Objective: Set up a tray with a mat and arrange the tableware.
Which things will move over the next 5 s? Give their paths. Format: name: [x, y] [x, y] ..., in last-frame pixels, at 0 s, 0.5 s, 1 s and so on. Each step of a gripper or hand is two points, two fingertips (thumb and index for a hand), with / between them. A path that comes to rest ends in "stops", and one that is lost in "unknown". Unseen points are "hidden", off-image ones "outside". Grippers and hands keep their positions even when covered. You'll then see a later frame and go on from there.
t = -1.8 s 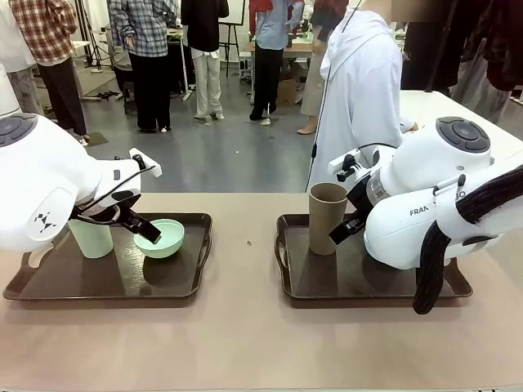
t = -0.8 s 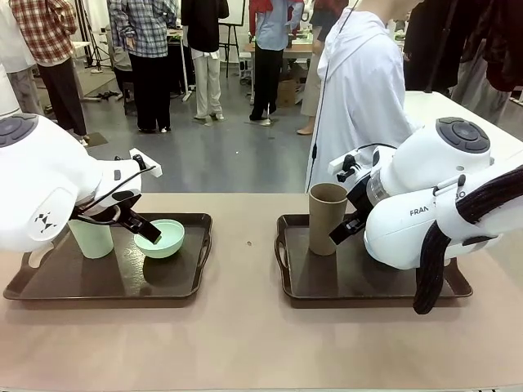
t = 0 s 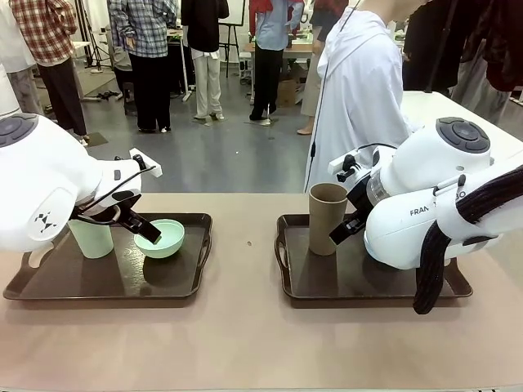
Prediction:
beige cloth mat: hidden hidden hidden hidden [423, 139] [409, 141] [389, 142] [342, 141] [283, 146] [237, 154] [195, 157]
hand on the left: outside outside outside outside [428, 138]/[433, 144] [402, 139]/[406, 144] [373, 140]/[375, 145] [321, 137]/[320, 141] [263, 134]/[261, 140] [226, 138]/[220, 142] [184, 138]/[177, 140]
hand on the right: outside outside outside [417, 117]/[424, 116] [420, 122]/[428, 127] [410, 127]/[417, 130] [396, 130]/[401, 131] [352, 128]/[357, 131] [305, 135]/[307, 140] [258, 150]/[259, 156] [216, 162]/[215, 166]
robot's left gripper: [157, 240]/[130, 223] [147, 243]/[120, 222] [108, 276]/[78, 254] [108, 277]/[77, 255] [89, 250]/[64, 246] [4, 199]/outside outside outside stops
robot's right gripper: [361, 221]/[334, 239] [377, 214]/[344, 230] [391, 252]/[349, 265] [393, 252]/[350, 265] [440, 234]/[402, 226] outside outside outside stops

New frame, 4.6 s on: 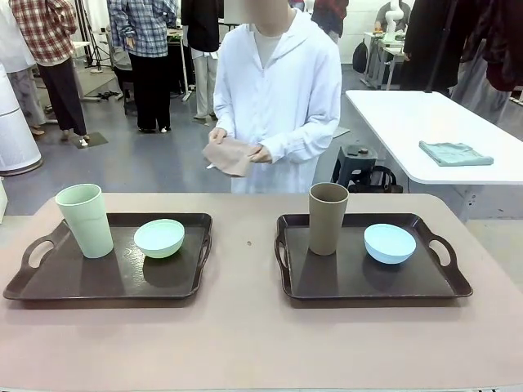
beige cloth mat: [229, 156] [186, 158] [158, 166] [146, 170] [144, 171] [142, 172] [141, 172] [142, 172] [134, 176] [147, 172] [159, 169]
hand on the left: [220, 139]/[212, 142] [175, 138]/[168, 140] [139, 149]/[131, 151] [118, 155]/[110, 160] [113, 157]/[105, 163] [111, 158]/[102, 164] [110, 159]/[101, 165] [115, 149]/[105, 155] [123, 144]/[112, 148] [143, 142]/[136, 142] [163, 139]/[161, 135]
hand on the right: [249, 153]/[250, 159] [208, 164]/[207, 168] [189, 164]/[190, 172] [183, 161]/[185, 172] [183, 160]/[185, 171] [181, 160]/[182, 171] [182, 160]/[182, 170] [183, 166]/[184, 176] [178, 159]/[177, 172] [180, 149]/[181, 161] [182, 139]/[184, 151]
robot's right gripper: outside outside outside outside outside outside outside outside outside [470, 179]/[439, 145] [396, 168]/[354, 143]

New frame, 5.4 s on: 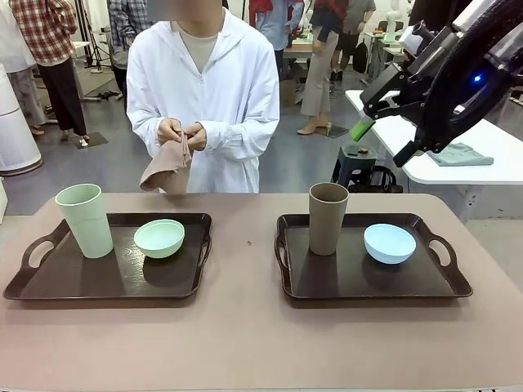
beige cloth mat: [169, 166] [162, 166] [160, 168] [161, 169] [163, 170] [162, 174] [161, 177] [168, 175] [168, 157] [163, 156] [144, 140]
hand on the left: [179, 137]/[181, 130] [171, 132]/[174, 128] [161, 134]/[167, 128] [154, 136]/[161, 130] [150, 139]/[153, 134] [140, 143]/[138, 142] [129, 148]/[122, 151] [125, 150]/[114, 154] [104, 144]/[92, 145] [98, 132]/[87, 136] [93, 92]/[84, 96]
hand on the right: [183, 131]/[187, 142] [178, 131]/[176, 139] [170, 130]/[167, 137] [165, 131]/[161, 137] [171, 136]/[168, 142] [185, 144]/[182, 151] [199, 153]/[197, 160] [230, 155]/[229, 163] [241, 149]/[246, 158] [238, 150]/[241, 159] [209, 162]/[213, 170]
robot's left gripper: outside outside [8, 173]/[26, 156] outside/[22, 179] [2, 188]/[32, 171] [6, 189]/[34, 171] [17, 191]/[41, 173] [25, 201]/[49, 183] [27, 204]/[52, 186] [28, 209]/[53, 190] [28, 209]/[53, 190]
robot's right gripper: [395, 164]/[354, 139] [396, 165]/[355, 140] [333, 164]/[287, 152] [289, 167]/[245, 163] [273, 169]/[229, 167] [273, 169]/[230, 167] [266, 182]/[224, 183] [234, 190]/[194, 194] [215, 203]/[176, 208] [198, 211]/[158, 212] [201, 211]/[162, 212]

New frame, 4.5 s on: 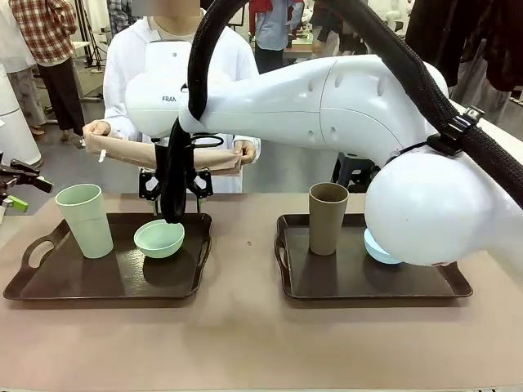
beige cloth mat: [163, 156] [144, 140] [147, 114] [159, 110] [159, 131] hidden hidden hidden hidden hidden hidden
hand on the left: [98, 132]/[87, 136] [93, 92]/[84, 96] [105, 59]/[96, 56] [153, 68]/[163, 61] [140, 105]/[146, 99] [143, 121]/[145, 115] [145, 125]/[147, 120] [145, 126]/[147, 121] stops
hand on the right: [238, 150]/[241, 159] [209, 162]/[213, 170] [199, 166]/[201, 176] outside outside outside outside outside outside outside outside
robot's left gripper: [28, 209]/[53, 190] [28, 209]/[53, 190] [32, 213]/[56, 195] [36, 216]/[58, 198] [48, 227]/[68, 207] [47, 227]/[68, 207] [57, 225]/[74, 205] [72, 234]/[88, 215] [76, 238]/[93, 218] [75, 244]/[95, 223] [80, 246]/[100, 225]
robot's right gripper: [198, 211]/[158, 212] [201, 211]/[162, 212] [195, 219]/[158, 216] [195, 228]/[158, 225] [197, 229]/[161, 226] [197, 230]/[160, 226] [197, 230]/[160, 226] [196, 230]/[160, 226] stops

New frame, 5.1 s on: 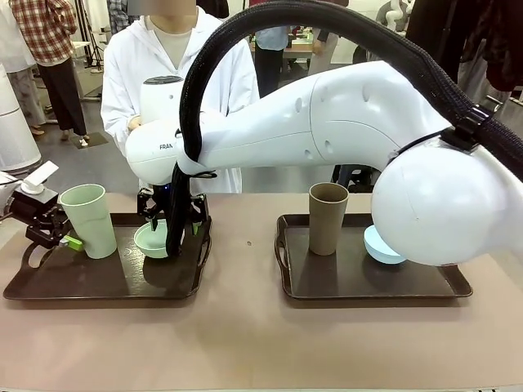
light green cup: [90, 221] [90, 222] [90, 223] [90, 223] [88, 221] [77, 211] [65, 202] [48, 182] [31, 163] [25, 155] [25, 156]
light green bowl: [159, 238] [159, 238] [159, 238] [159, 238] [156, 237] [148, 232] [140, 227] [138, 210] [136, 194] [135, 187] [134, 188]
beige cloth mat: hidden hidden hidden hidden hidden hidden [170, 155] [155, 152] [141, 150] [125, 183] [109, 239]
hand on the left: [141, 126]/[145, 121] [145, 132]/[148, 127] [146, 134]/[150, 129] [146, 132]/[149, 127] [145, 131]/[149, 126] outside outside outside [45, 98]/[34, 100] [34, 143]/[24, 148] [15, 219]/[6, 228]
hand on the right: outside outside outside outside outside outside outside outside [212, 110]/[212, 119] [208, 155]/[210, 163] [201, 229]/[207, 236]
robot's left gripper: [81, 247]/[102, 225] [86, 247]/[107, 225] [87, 248]/[108, 226] [101, 241]/[108, 233] [105, 239]/[107, 236] [99, 243]/[109, 231] [72, 227]/[90, 210] [35, 190]/[60, 170] [26, 183]/[53, 162] stops
robot's right gripper: [193, 232]/[157, 228] [192, 233]/[156, 229] [193, 235]/[157, 231] [183, 238]/[171, 237] [179, 239]/[175, 239] [177, 238]/[175, 237] [169, 228]/[167, 228] [179, 206]/[177, 206] [174, 188]/[171, 187] stops

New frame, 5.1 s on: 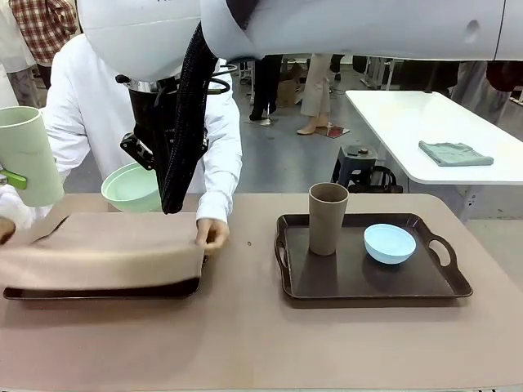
light green cup: [25, 156] [25, 156] [25, 156] [25, 156] [25, 156] [27, 158] [28, 160] [49, 191] [58, 206] [65, 215] [81, 220]
light green bowl: [134, 188] [134, 188] [134, 188] [134, 188] [134, 188] [135, 187] [137, 185] [156, 216] [157, 230] [154, 236] [152, 238]
beige cloth mat: [106, 251] [105, 279] [106, 279] [109, 273] stops
hand on the left: [11, 234]/[2, 244] [23, 231]/[1, 243] [82, 226]/[47, 233] [75, 210]/[47, 218] outside outside outside outside outside outside outside
hand on the right: [200, 244]/[206, 251] [205, 246]/[219, 266] [210, 215]/[220, 220] [213, 207]/[215, 214] [225, 193]/[230, 198] outside outside outside outside outside outside
robot's left gripper: [28, 185]/[55, 165] [28, 185]/[55, 165] [28, 185]/[55, 165] [28, 185]/[55, 165] [28, 185]/[55, 165] [28, 185]/[55, 165] [29, 186]/[55, 166] [53, 217]/[78, 196] [66, 238]/[89, 218] [67, 240]/[90, 220] [84, 246]/[104, 225]
robot's right gripper: [173, 187]/[171, 187] [173, 187]/[171, 187] [173, 187]/[171, 187] [173, 187]/[171, 187] [173, 187]/[171, 187] [173, 187]/[171, 187] [172, 186]/[170, 186] [189, 216]/[187, 215] [182, 239]/[180, 239] stops

